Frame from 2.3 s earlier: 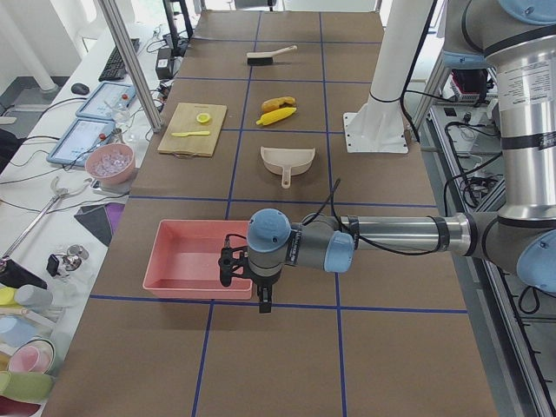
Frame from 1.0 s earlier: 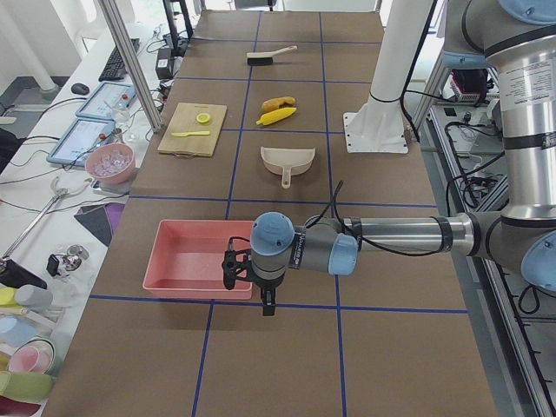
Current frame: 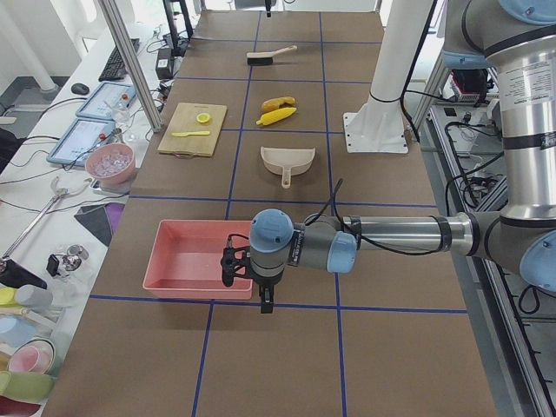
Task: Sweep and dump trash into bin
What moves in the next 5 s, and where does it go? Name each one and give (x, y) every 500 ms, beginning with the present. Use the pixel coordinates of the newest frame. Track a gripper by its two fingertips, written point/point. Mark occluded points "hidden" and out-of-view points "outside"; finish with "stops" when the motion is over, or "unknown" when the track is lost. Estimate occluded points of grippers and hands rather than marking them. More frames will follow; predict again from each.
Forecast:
robot's left gripper: (266, 306)/(265, 274) (262, 299)/(263, 268) (244, 264)/(245, 234) (218, 210)/(231, 186) (235, 178)/(252, 160) (252, 161)/(272, 150) (278, 156)/(298, 148) (277, 157)/(299, 154) (273, 166)/(295, 166) (272, 174)/(294, 175) (273, 181)/(295, 181)
robot's right gripper: (269, 20)/(270, 13) (272, 33)/(273, 25) (282, 41)/(282, 33) (290, 45)/(290, 37) (292, 49)/(292, 41) (290, 54)/(289, 46) (290, 57)/(290, 49) (291, 56)/(291, 53) (291, 56)/(291, 54) (289, 56)/(289, 54) (285, 55)/(285, 52)

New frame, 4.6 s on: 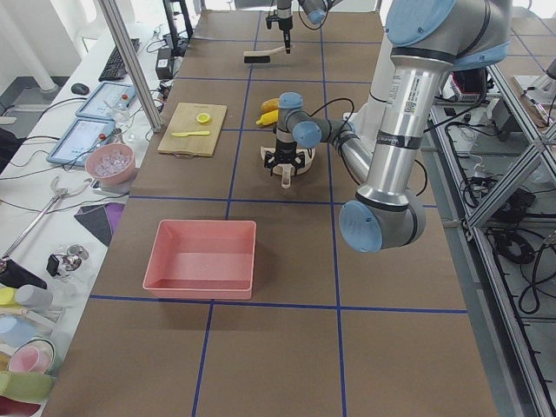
beige dustpan: (288, 162) (288, 162) (288, 162) (287, 162) (287, 162) (287, 161) (284, 158) (280, 154) (273, 147) (266, 140) (266, 137)
hand brush with black bristles: (264, 55) (262, 51) (260, 48) (258, 46) (259, 50) (260, 54) (263, 61) (267, 71) (273, 77) (279, 81) (286, 84)
robot's left gripper: (272, 175)/(294, 176) (274, 183)/(295, 183) (275, 183)/(297, 183) (276, 182)/(298, 183) (281, 182)/(299, 182) (284, 182)/(298, 182) (282, 180)/(290, 180) (275, 170)/(283, 170) (266, 163)/(273, 162) (262, 156)/(269, 155) (262, 151)/(269, 151)
robot's right gripper: (288, 56)/(288, 53) (285, 54)/(285, 52) (284, 49)/(284, 47) (283, 45)/(283, 44) (281, 47)/(280, 47) (286, 50)/(285, 51) (290, 58)/(289, 59) (295, 73)/(295, 73) (300, 79)/(300, 79) (304, 77)/(305, 78) (312, 76)/(313, 77)

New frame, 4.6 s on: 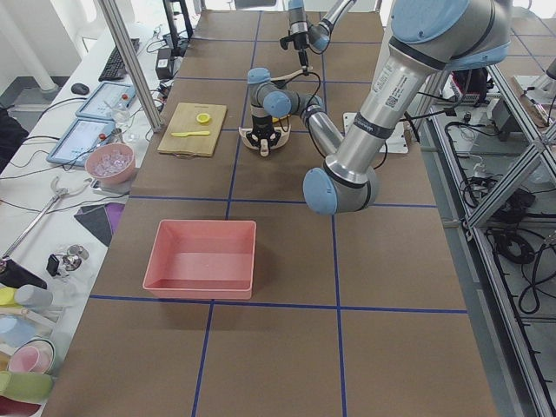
hand brush with black bristles: (281, 83) (288, 84) (296, 86) (298, 89) (298, 94) (298, 99) (296, 104) (291, 107) (291, 110) (290, 113) (273, 99)
tan toy ginger root: hidden hidden hidden hidden hidden hidden hidden (276, 125) (274, 130) (272, 136) (271, 136)
robot's right gripper: (305, 76)/(306, 77) (315, 76)/(316, 77) (324, 85)/(324, 86) (327, 87)/(327, 87) (328, 89)/(328, 89) (327, 96)/(327, 96) (325, 101)/(325, 102) (321, 108)/(320, 108) (319, 114)/(319, 115) (318, 117)/(318, 118) (303, 98)/(304, 99)

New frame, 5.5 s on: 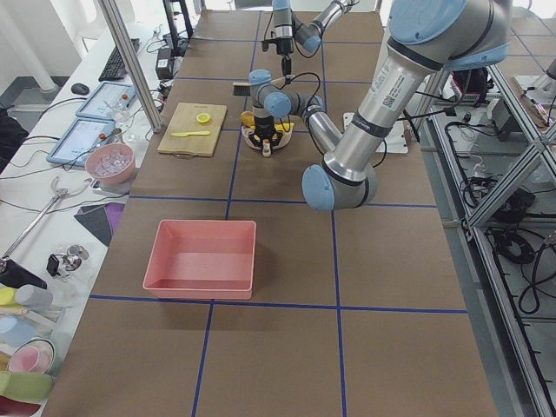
beige dustpan: (267, 137) (263, 139) (260, 140) (259, 140) (259, 140) (259, 139) (257, 135) (256, 131) (254, 125) (249, 117) (244, 108)
hand brush with black bristles: (258, 87) (257, 92) (257, 98) (259, 101) (262, 105) (265, 108) (265, 108) (266, 108) (263, 104) (255, 93) (247, 83)
yellow toy corn cob: (275, 129) (270, 130) (267, 131) (266, 131) (266, 131) (266, 131) (265, 127) (264, 124) (262, 118) (259, 109) (257, 100)
brown toy potato: (248, 119) (248, 119) (249, 119) (249, 123) (250, 126) (250, 129) (249, 128) (248, 126) (245, 122) (239, 114) (234, 106)
tan toy ginger root: (270, 136) (267, 137) (263, 138) (263, 138) (263, 138) (262, 138) (261, 135) (260, 131) (260, 129) hidden hidden
robot's left gripper: (264, 154)/(272, 153) (259, 156)/(266, 155) (258, 157)/(265, 156) (257, 157)/(264, 156) (257, 157)/(264, 156) (257, 156)/(264, 156) (256, 155)/(264, 154) (256, 151)/(263, 151) (255, 144)/(262, 144) (253, 139)/(260, 138) (248, 133)/(256, 132)
robot's right gripper: (289, 86)/(289, 86) (285, 88)/(283, 88) (285, 92)/(283, 92) (289, 97)/(287, 97) (292, 102)/(290, 103) (295, 110)/(294, 110) (296, 114)/(295, 114) (296, 114)/(295, 114) (289, 104)/(288, 104) (283, 91)/(283, 91) (278, 80)/(278, 80)

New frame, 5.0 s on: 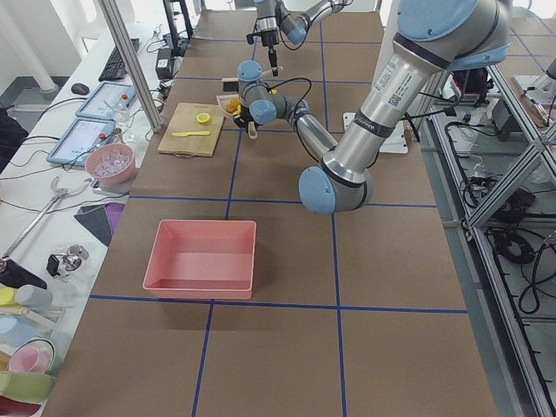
beige dustpan: (243, 108) (231, 105) (218, 102) (208, 114) (200, 130) (203, 148) (213, 168) (216, 197) (215, 228) (214, 246) (213, 262)
hand brush with black bristles: (247, 82) (257, 68) (267, 55) stops
yellow toy corn cob: (256, 99) (242, 99) (227, 99) (219, 110) (212, 124) (216, 141) (227, 160) (227, 188) (224, 219) (224, 238) (223, 254)
brown toy potato: (234, 105) (222, 102) (210, 100) (200, 111) (192, 126) (194, 147) (203, 171) (202, 202) (197, 234) (197, 249) (197, 261)
tan toy ginger root: hidden hidden hidden hidden hidden hidden (234, 182) (233, 206) (233, 238) (234, 252) (235, 263)
robot's left gripper: (248, 132)/(255, 131) (245, 127)/(253, 126) (232, 129)/(239, 127) (219, 134)/(227, 132) (215, 156)/(224, 154) (227, 188)/(237, 185) (247, 214)/(255, 208) (251, 239)/(259, 232) (249, 263)/(259, 256) (249, 289)/(258, 283) (252, 301)/(261, 294)
robot's right gripper: (277, 79)/(277, 79) (275, 69)/(276, 69) (289, 56)/(289, 55) (303, 49)/(302, 48) (298, 52)/(297, 50) (295, 53)/(295, 51) stops

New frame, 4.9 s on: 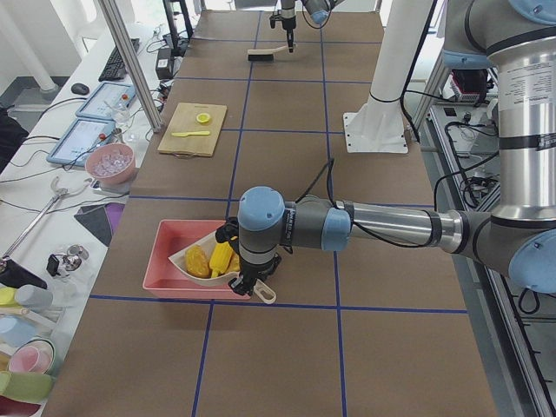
beige dustpan: (214, 261) (211, 266) (212, 270) (222, 268) (231, 266) (229, 267) (220, 268) (202, 237) (185, 205) (182, 175) (221, 147)
yellow toy corn cob: (223, 254) (219, 257) (213, 260) (203, 262) (193, 264) (193, 266) (198, 268) stops
brown toy potato: (197, 261) (195, 263) (190, 263) (183, 258) (176, 254) stops
tan toy ginger root: (235, 263) hidden hidden hidden (229, 252) (229, 255) (228, 260) stops
robot's left gripper: (252, 300)/(262, 294) (243, 294)/(253, 287) (237, 293)/(248, 287) (233, 280)/(244, 273) (245, 273)/(256, 267) (248, 276)/(259, 271) (239, 278)/(251, 272) (224, 264)/(237, 261) (203, 225)/(215, 222) (208, 193)/(218, 189) (236, 163)/(245, 161)
robot's right gripper: (291, 55)/(291, 53) (291, 55)/(291, 51) (290, 53)/(290, 46) (280, 45)/(280, 36) (276, 31)/(275, 22) (283, 19)/(282, 11) stops

